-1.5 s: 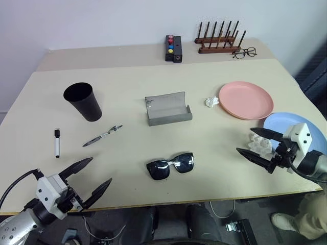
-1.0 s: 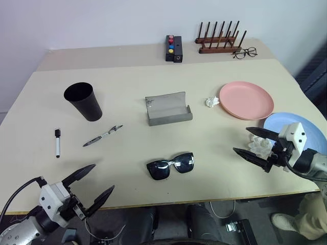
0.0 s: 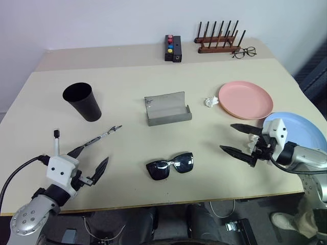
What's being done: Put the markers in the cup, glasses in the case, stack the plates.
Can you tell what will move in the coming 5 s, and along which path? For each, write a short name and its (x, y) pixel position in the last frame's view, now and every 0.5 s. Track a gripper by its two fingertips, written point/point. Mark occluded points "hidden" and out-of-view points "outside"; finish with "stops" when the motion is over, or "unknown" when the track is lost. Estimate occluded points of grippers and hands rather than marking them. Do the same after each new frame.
clear and black pen: (103, 136) (101, 137) (98, 137) (95, 138) (94, 139) (98, 130) (105, 85) (70, 71) (36, 56) (37, 66) (45, 76)
white marker with black cap: (57, 143) (54, 145) (52, 147) (48, 149) (46, 150) (46, 150) (46, 150) (46, 150) (46, 150) (46, 150) hidden
gray glasses case: (168, 109) (165, 109) (163, 109) (160, 109) stops
black sunglasses: (171, 165) (169, 166) (167, 166) (165, 166) stops
left gripper: (85, 146)/(109, 157) (87, 141)/(105, 154) (89, 135)/(101, 152) (91, 133)/(98, 152) (92, 137)/(95, 147) (95, 131)/(97, 134) (103, 91)/(104, 94) (72, 78)/(74, 79) (41, 64)/(44, 65) (41, 73)/(45, 73) (44, 79)/(52, 78)
right gripper: (230, 125)/(219, 146) (215, 123)/(209, 146) (200, 121)/(199, 146) (189, 118)/(192, 145) (189, 117)/(191, 144) (189, 115)/(190, 142) (185, 107)/(186, 133) (177, 95)/(177, 121) (169, 83)/(167, 108) (168, 80)/(165, 105) (170, 79)/(165, 102)

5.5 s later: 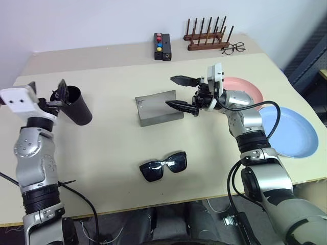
white marker with black cap: hidden (46, 150) (46, 150) (48, 150) (48, 150) (46, 151) (41, 153) hidden (26, 55) (33, 54) (40, 61)
left gripper: (34, 82)/(63, 79) (3, 115)/(21, 112) (27, 141)/(54, 141) (28, 142)/(56, 142) (28, 141)/(56, 141) (40, 144)/(47, 144) (38, 147)/(44, 147) (2, 115)/(3, 115) (16, 73)/(19, 72) (30, 52)/(35, 52) (36, 58)/(42, 58)
right gripper: (170, 78)/(165, 102) (169, 81)/(164, 104) (167, 84)/(163, 106) (169, 99)/(169, 123) (167, 114)/(171, 138) (166, 116)/(171, 140) (165, 117)/(170, 140) (165, 112)/(168, 136) (165, 91)/(164, 113) (165, 78)/(161, 100) (165, 77)/(161, 98)

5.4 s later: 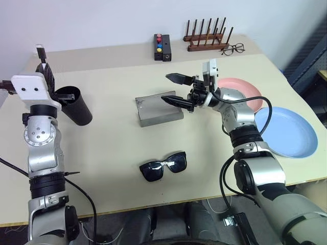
white marker with black cap: (45, 67) (66, 90) hidden hidden hidden hidden hidden hidden hidden hidden hidden
gray glasses case: (159, 109) (159, 109) (159, 109) (159, 109) (159, 109) (159, 109) (159, 109) (160, 114) (163, 124) (164, 130) (157, 131)
left gripper: (42, 63)/(47, 63) (36, 70)/(70, 72) (55, 68)/(86, 73) (126, 77)/(142, 94) (140, 94)/(146, 106) (146, 105)/(149, 116) (152, 116)/(153, 127) (147, 122)/(148, 125) (149, 134)/(150, 137) (149, 140)/(150, 143) (143, 143)/(145, 148)
right gripper: (166, 76)/(161, 97) (166, 75)/(162, 97) (170, 79)/(165, 100) (185, 94)/(181, 117) (200, 101)/(193, 122) (199, 100)/(190, 122) (198, 99)/(188, 121) (199, 99)/(189, 121) stops

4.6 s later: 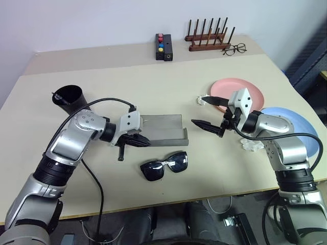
gray glasses case: (164, 131) (156, 131) (151, 128) (150, 128) (150, 128) (150, 128) (150, 128) (151, 127) stops
left gripper: (149, 141)/(150, 144) (143, 142)/(144, 148) (139, 136)/(140, 150) (136, 127)/(136, 143) (151, 142)/(146, 158) (160, 151)/(154, 165) (165, 155)/(158, 167) (166, 155)/(159, 168) (166, 155)/(161, 168) (165, 158)/(162, 166) (165, 161)/(163, 165)
right gripper: (201, 98)/(191, 120) (201, 99)/(191, 121) (201, 99)/(191, 121) (204, 98)/(194, 119) (208, 99)/(197, 120) (211, 100)/(200, 120) (215, 107)/(205, 127) (225, 129)/(223, 154) (230, 142)/(233, 171) (229, 140)/(231, 168) (228, 138)/(229, 166)

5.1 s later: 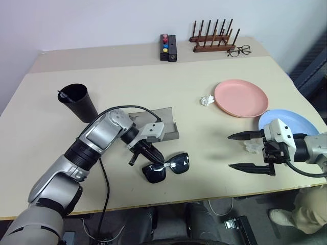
black sunglasses: (166, 167) (166, 169) (166, 169) (166, 169) (166, 169) (165, 169) (163, 166) (163, 163) (161, 160) (161, 155) (165, 149)
left gripper: (165, 162)/(163, 164) (164, 158)/(162, 164) (164, 129)/(162, 151) (161, 91)/(170, 114) (144, 86)/(159, 105) (142, 86)/(158, 105) stops
right gripper: (227, 137)/(228, 165) (228, 138)/(229, 166) (221, 139)/(220, 167) (200, 145)/(198, 173) (194, 145)/(191, 173) (183, 149)/(183, 175) (182, 147)/(181, 173) (183, 148)/(181, 174) (175, 140)/(170, 164) (172, 133)/(163, 154) (178, 128)/(167, 148)

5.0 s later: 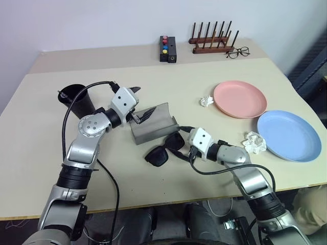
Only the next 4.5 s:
left gripper: (141, 88)/(157, 106) (146, 105)/(157, 123) (159, 134)/(165, 154) (165, 134)/(171, 152) (163, 134)/(168, 151) (160, 134)/(165, 150) (162, 138)/(167, 153) (163, 143)/(168, 158) (165, 144)/(171, 159) (166, 147)/(169, 155)
right gripper: (178, 128)/(167, 148) (196, 131)/(189, 156) (212, 126)/(205, 149) (213, 127)/(206, 150) (223, 127)/(217, 151) (232, 125)/(225, 149) stops

